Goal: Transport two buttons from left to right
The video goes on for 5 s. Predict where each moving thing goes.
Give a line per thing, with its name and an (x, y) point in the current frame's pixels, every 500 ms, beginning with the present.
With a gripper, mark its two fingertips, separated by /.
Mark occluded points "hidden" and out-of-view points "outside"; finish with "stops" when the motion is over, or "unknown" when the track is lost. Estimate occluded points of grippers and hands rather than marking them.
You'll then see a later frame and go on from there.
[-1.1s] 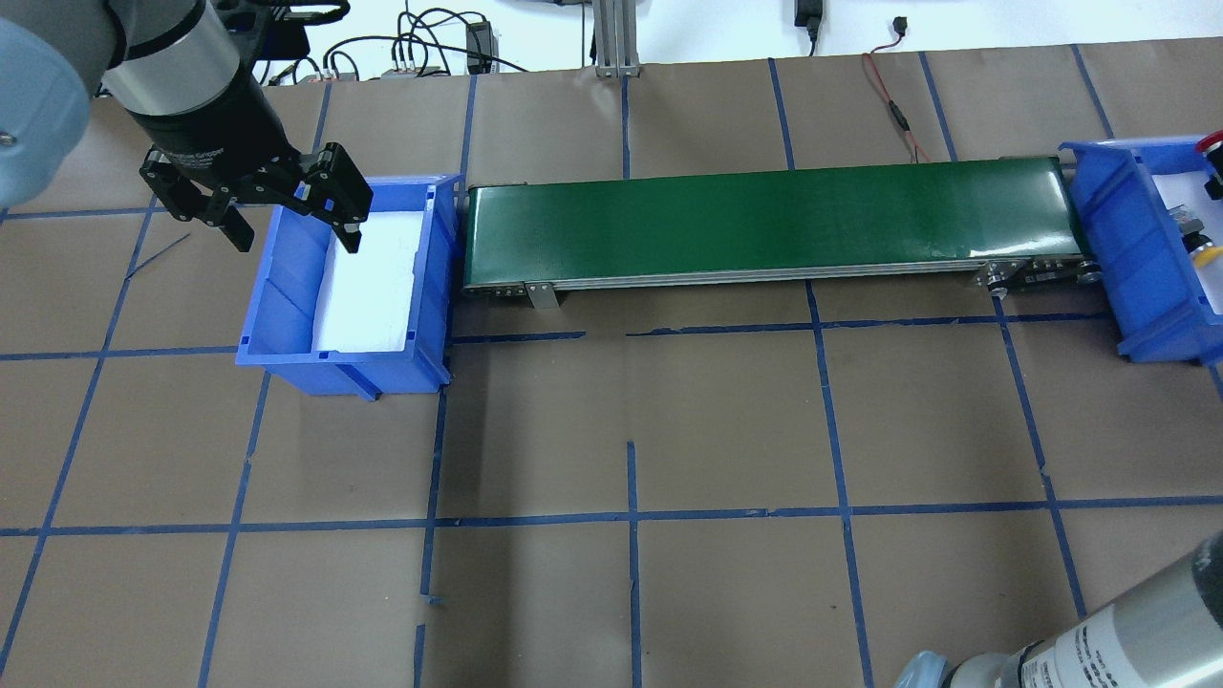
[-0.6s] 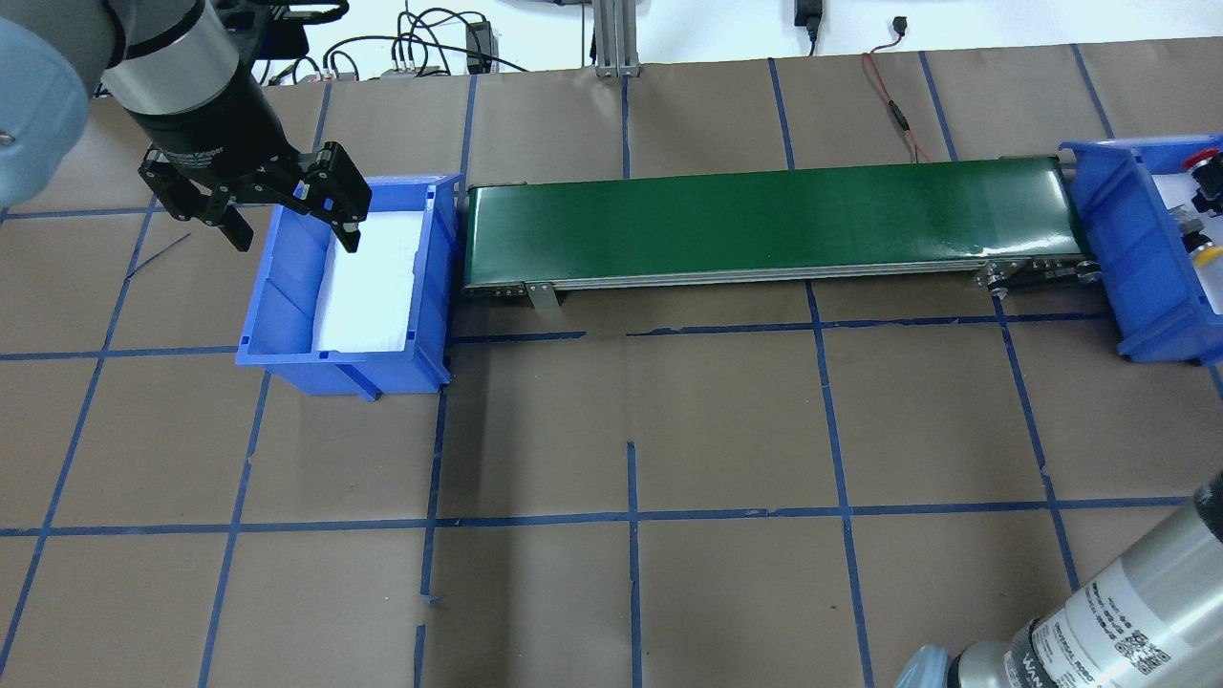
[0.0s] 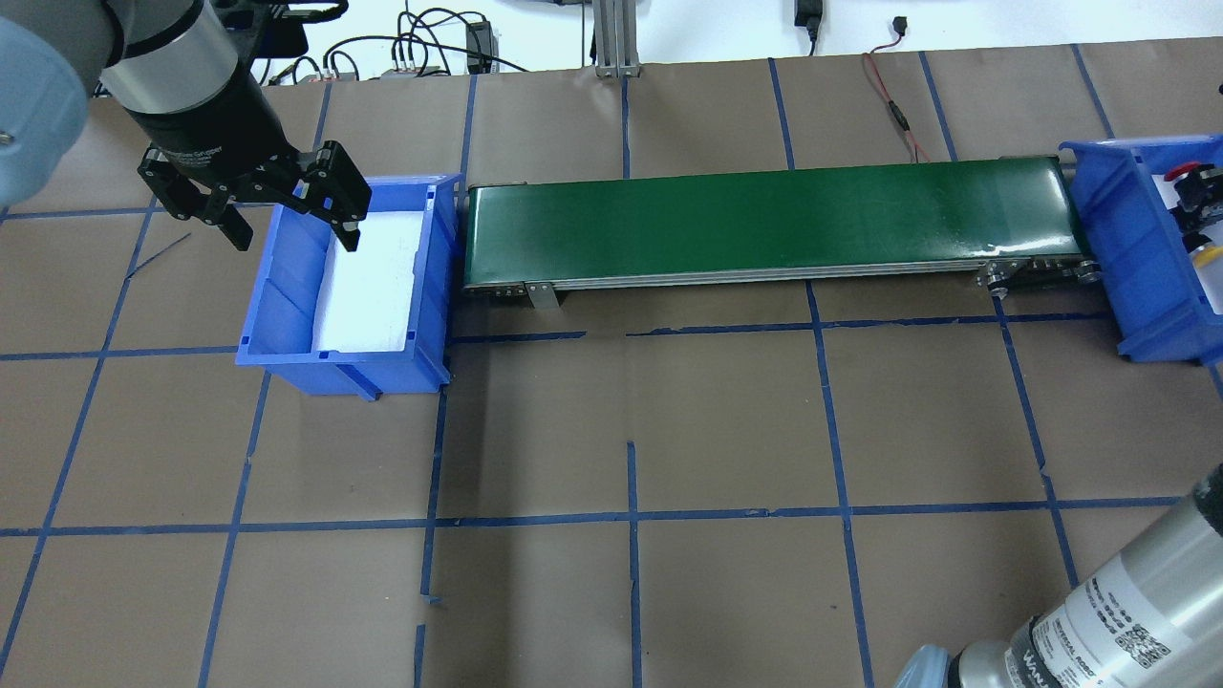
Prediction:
robot's right gripper: (1184, 215)/(1214, 211) (1171, 200)/(1214, 194) (1169, 193)/outside (1221, 142)/outside (1130, 126)/(1221, 113) (1003, 140)/(1099, 135) (896, 147)/(993, 146) (866, 148)/(963, 148) (869, 147)/(967, 147) (862, 150)/(960, 150) (845, 153)/(941, 155)

